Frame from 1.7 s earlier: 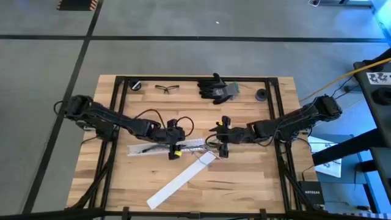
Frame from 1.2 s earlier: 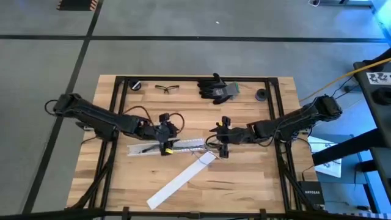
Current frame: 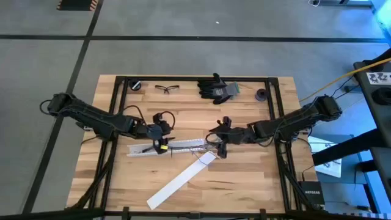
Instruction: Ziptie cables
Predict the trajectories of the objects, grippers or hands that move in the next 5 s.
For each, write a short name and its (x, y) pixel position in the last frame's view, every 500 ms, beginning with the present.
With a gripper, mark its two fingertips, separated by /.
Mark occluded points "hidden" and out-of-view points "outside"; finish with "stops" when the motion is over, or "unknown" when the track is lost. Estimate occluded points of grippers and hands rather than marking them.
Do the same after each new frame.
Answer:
white slotted cable duct: (166, 147) (166, 147) (166, 147) (164, 147) (159, 147) (154, 148) (153, 148) (152, 147) (153, 147) (161, 148) (165, 147)
bundle of thin cables: (180, 147) (180, 147) (180, 147) (179, 147) (174, 147) (170, 147) (170, 147) (169, 147) (170, 147) (177, 147) (180, 147)
black zip tie: (172, 152) (172, 152) (172, 152) (169, 151) (160, 151) (153, 154) (150, 157) (147, 156) (150, 154) (160, 153) (163, 153)
left gripper: (175, 138)/(173, 137) (172, 141)/(171, 140) (170, 145)/(169, 143) (165, 147)/(165, 146) (156, 149)/(156, 147) (149, 151)/(148, 149) (146, 152)/(145, 150) (149, 153)/(148, 150) (156, 149)/(155, 147) (163, 149)/(162, 147) (166, 148)/(165, 146)
right gripper: (207, 144)/(209, 131) (201, 145)/(202, 132) (194, 145)/(195, 133) (193, 146)/(193, 134) (196, 147)/(196, 135) (196, 147)/(197, 135) (196, 147)/(196, 135) (197, 146)/(197, 134) (201, 144)/(202, 132) (195, 151)/(196, 141) (194, 155)/(195, 148)

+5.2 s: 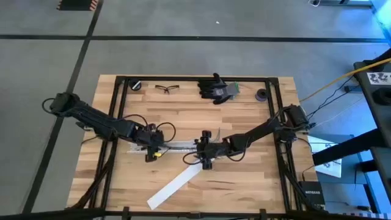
black zip tie: (164, 153) (164, 153) (164, 153) (163, 150) (163, 148) (163, 147) (163, 147) (163, 147) (163, 147) (162, 146) (159, 143)
right gripper: (194, 156)/(195, 150) (197, 152)/(197, 149) (197, 142)/(197, 138) (198, 142)/(198, 138) (199, 141)/(199, 137) (201, 140)/(202, 136) (201, 140)/(202, 136) (199, 139)/(200, 136) (199, 134)/(200, 131) (201, 133)/(202, 128) (204, 134)/(205, 124)

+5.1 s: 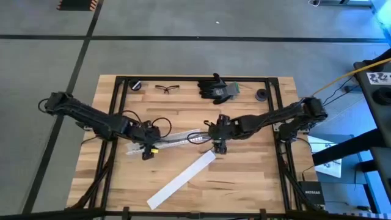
long white duct cover: (181, 180) (181, 180) (183, 177) (185, 173) (188, 169) (189, 168) (190, 167) (190, 168) (190, 168) (191, 169) (193, 165)
right gripper: (204, 134)/(206, 123) (198, 160)/(195, 150) (195, 171)/(191, 161) (195, 171)/(191, 161) (195, 172)/(191, 161) (193, 172)/(188, 153) (184, 176)/(179, 156) (176, 179)/(172, 163) (172, 180)/(169, 166) (169, 182)/(166, 169) (170, 177)/(167, 165)

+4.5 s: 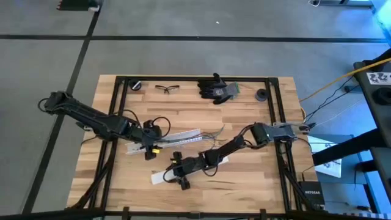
long white duct cover: (191, 169) (193, 165) (195, 161) (200, 157) (214, 151) (228, 146) (239, 138) (239, 134) stops
black zip tie: (159, 142) (159, 142) (159, 142) (159, 142) (159, 142) (159, 142) (159, 142) (159, 142) (159, 143) (162, 144) (168, 144)
left gripper: (167, 142)/(166, 140) (165, 143)/(164, 137) (163, 144)/(162, 135) (162, 143)/(162, 131) (168, 137)/(167, 125) (174, 131)/(173, 119) (183, 129)/(181, 118) (192, 135)/(191, 124) (196, 139)/(195, 129) (196, 141)/(195, 131) (197, 143)/(196, 134)
right gripper: (169, 182)/(166, 169) (170, 177)/(167, 165) (170, 173)/(169, 161) (173, 168)/(172, 157) (185, 159)/(184, 148) (197, 151)/(196, 140) (208, 140)/(209, 129) (213, 136)/(214, 124) stops

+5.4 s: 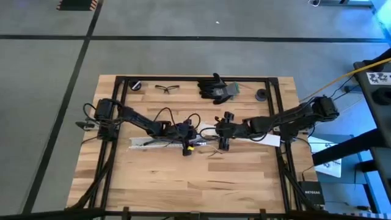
long white duct cover: (239, 135) (242, 141) (240, 145) stops
black zip tie: (169, 144) (169, 146) (164, 148) (164, 150) (164, 150) (164, 151) (164, 153) stops
left gripper: (200, 145)/(199, 136) (200, 146)/(200, 136) (197, 149)/(197, 140) (197, 150)/(197, 141) (200, 150)/(199, 143) (201, 151)/(199, 144) (202, 152)/(200, 145) (202, 153)/(199, 139) stops
right gripper: (213, 137)/(214, 126) (215, 144)/(216, 134) (216, 147)/(218, 136) (216, 145)/(218, 134) (216, 145)/(218, 134) (216, 145)/(218, 134) (216, 145)/(218, 134) (216, 145)/(218, 134) (216, 145)/(218, 134) (216, 145)/(217, 134) (213, 150)/(214, 139)

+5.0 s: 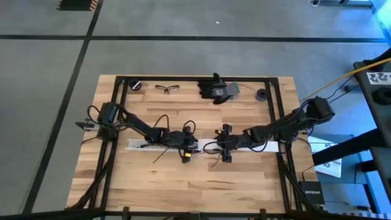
long white duct cover: (238, 145) (238, 147) (233, 147) (230, 149) (229, 148) (228, 149) stops
left gripper: (200, 152)/(198, 141) (199, 152)/(198, 141) (199, 152)/(198, 141) (199, 152)/(198, 141) (199, 152)/(197, 141) (198, 153)/(197, 142) (198, 153)/(199, 142) (199, 150)/(197, 138) (196, 150)/(194, 139) (193, 150)/(191, 140) (192, 151)/(190, 141)
right gripper: (213, 150)/(214, 139) (214, 152)/(214, 141) (211, 151)/(212, 140) (210, 152)/(210, 141) (208, 153)/(209, 142) (207, 153)/(208, 142) (207, 153)/(208, 142) (207, 153)/(208, 142) (202, 153)/(203, 143) stops

